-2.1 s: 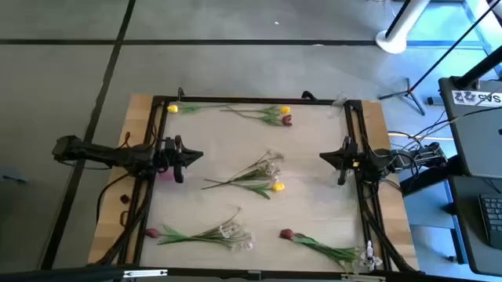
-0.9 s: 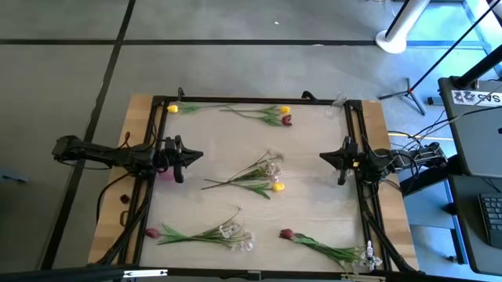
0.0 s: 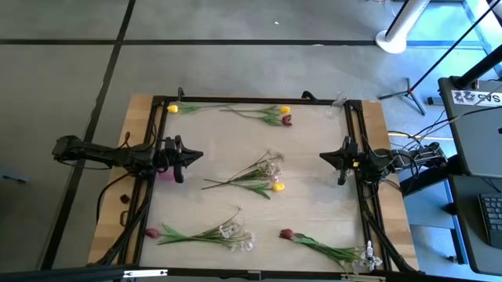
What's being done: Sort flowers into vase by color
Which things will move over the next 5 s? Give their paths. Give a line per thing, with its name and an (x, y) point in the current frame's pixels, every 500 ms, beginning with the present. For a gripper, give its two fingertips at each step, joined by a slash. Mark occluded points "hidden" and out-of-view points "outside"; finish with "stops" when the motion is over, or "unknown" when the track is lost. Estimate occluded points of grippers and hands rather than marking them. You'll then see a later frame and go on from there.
yellow tulip: (195, 108) (195, 108) (195, 108) (195, 108) (195, 108) (195, 108) (195, 108) (200, 114) (209, 123) (213, 128) (214, 129)
robot's left gripper: (204, 155)/(204, 155) (195, 148)/(195, 148) (190, 141)/(190, 142) (204, 105)/(204, 105) (194, 95)/(197, 93) (181, 102)/(183, 96) (183, 107)/(183, 102) (191, 115)/(191, 114) (203, 123)/(203, 123) (206, 119)/(206, 119) (206, 127)/(211, 128)

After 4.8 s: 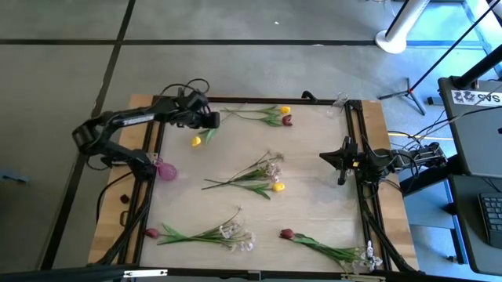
yellow tulip: (213, 128) (214, 129) (216, 129) (223, 127) (244, 133) (256, 152) (259, 160) (258, 162) (262, 149) (285, 103) (328, 79)
dark pink tulip: (265, 118) (265, 118) (266, 118) (268, 119) (273, 136) (275, 145) stops
robot's left gripper: (207, 125)/(211, 125) (208, 128)/(214, 130) (214, 132)/(214, 132) (229, 121)/(229, 121) (243, 131)/(243, 131) (253, 147)/(253, 148) (254, 154)/(254, 154) (254, 155)/(254, 156) (256, 146)/(253, 150) (211, 114)/(214, 122) (216, 118)/(219, 124)
robot's right gripper: (320, 155)/(320, 155) (320, 155)/(320, 155) (320, 155)/(320, 155) (332, 138)/(332, 138) (341, 125)/(341, 125) (280, 145)/(284, 140) (256, 159)/(260, 153) (252, 165)/(254, 162) (256, 160)/(256, 159) (290, 90)/(291, 90) (346, 58)/(346, 58)

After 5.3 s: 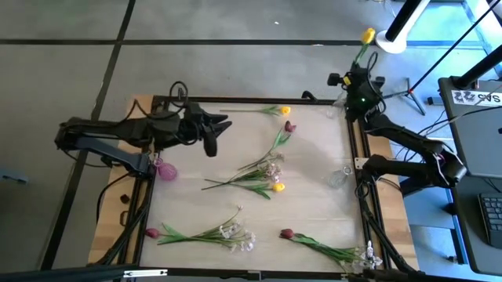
yellow tulip: (355, 64) (350, 67) (344, 83) stops
robot's left gripper: (229, 117)/(232, 123) (240, 120)/(244, 125) (234, 117)/(238, 122) (211, 106)/(216, 111) (218, 109)/(223, 113) (223, 120)/(227, 126) (221, 142)/(223, 149) (204, 136)/(208, 142) (203, 122)/(208, 128) stops
robot's right gripper: (355, 60)/(356, 60) (351, 63)/(351, 63) (347, 70)/(354, 70) (343, 77)/(353, 76) (334, 101)/(342, 101) (301, 114)/(308, 117) (267, 115)/(271, 122) (278, 107)/(281, 114) (278, 105)/(281, 113) (280, 104)/(282, 114) (282, 108)/(283, 111)

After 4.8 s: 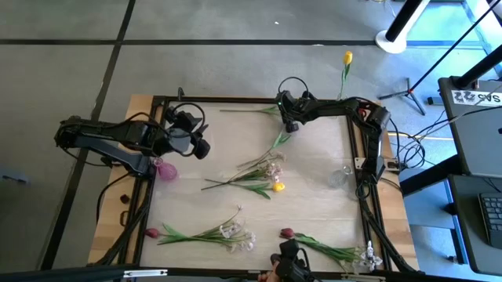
yellow tulip: (262, 110) (263, 114) (278, 144) (317, 168) (304, 167) (304, 167) (304, 166) (301, 148) (337, 95) (365, 67) (365, 68)
pale blossom sprig: (254, 171) (254, 171) (256, 173) (260, 179) stops
robot's left gripper: (203, 120)/(208, 125) (202, 119)/(207, 125) (202, 119)/(207, 125) (203, 120)/(208, 127) (205, 121)/(209, 127) (206, 125)/(210, 131) (207, 146)/(210, 153) (205, 142)/(207, 149) (205, 108)/(209, 114) (212, 97)/(216, 102) (210, 90)/(215, 95)
robot's right gripper: (282, 107)/(283, 112) (274, 113)/(276, 116) (283, 148)/(286, 148) (314, 147)/(317, 146) (301, 148)/(311, 148) (302, 149)/(307, 149) (302, 152)/(302, 152) (283, 124)/(283, 124) (340, 70)/(340, 70) (376, 48)/(376, 48) (375, 51)/(375, 51)

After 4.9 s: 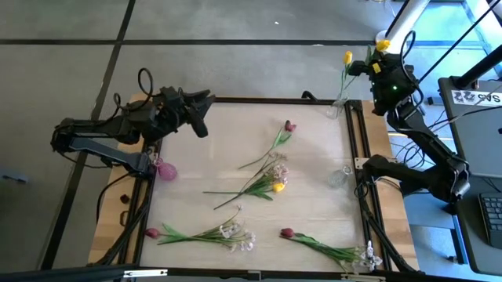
yellow tulip: (366, 67) (361, 73) (359, 77) (354, 84) (349, 93) (347, 96) stops
robot's left gripper: (210, 91)/(215, 96) (209, 87)/(214, 92) (208, 84)/(213, 89) (215, 97)/(217, 103) (203, 102)/(204, 108) (206, 111)/(207, 117) (207, 111)/(209, 118) (227, 155)/(227, 162) (210, 177)/(211, 182) (205, 181)/(205, 186) (207, 185)/(207, 190)
robot's right gripper: (377, 48)/(377, 48) (372, 54)/(372, 54) (368, 59)/(373, 59) (355, 68)/(367, 69) (343, 91)/(354, 93) (343, 96)/(355, 98) (327, 119)/(336, 119) (288, 160)/(298, 160) (258, 194)/(268, 198) (255, 190)/(263, 197) (260, 188)/(269, 195)

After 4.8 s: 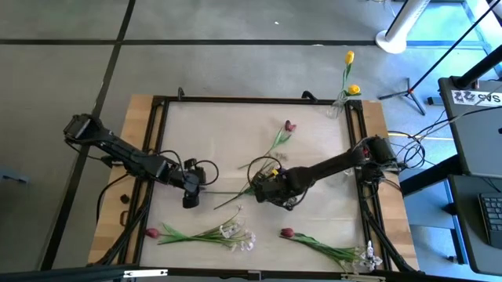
yellow tulip: (253, 191) (260, 194) (266, 196) (272, 199) (276, 201) (283, 182) (300, 132) (318, 86) (345, 53) (346, 65) (342, 78)
robot's left gripper: (205, 185)/(205, 190) (204, 184)/(204, 189) (200, 178)/(201, 183) (200, 174)/(200, 179) (200, 174)/(200, 179) (201, 174)/(201, 179) (205, 161)/(205, 167) (208, 131)/(210, 136) (206, 114)/(208, 117) stops
robot's right gripper: (260, 190)/(268, 196) (260, 189)/(269, 196) (269, 190)/(271, 191) (278, 180)/(281, 180) (279, 190)/(288, 191) (282, 186)/(286, 186) (284, 154)/(285, 154) (324, 66)/(324, 66) (349, 37)/(349, 37) (351, 52)/(351, 52) (344, 66)/(346, 66)

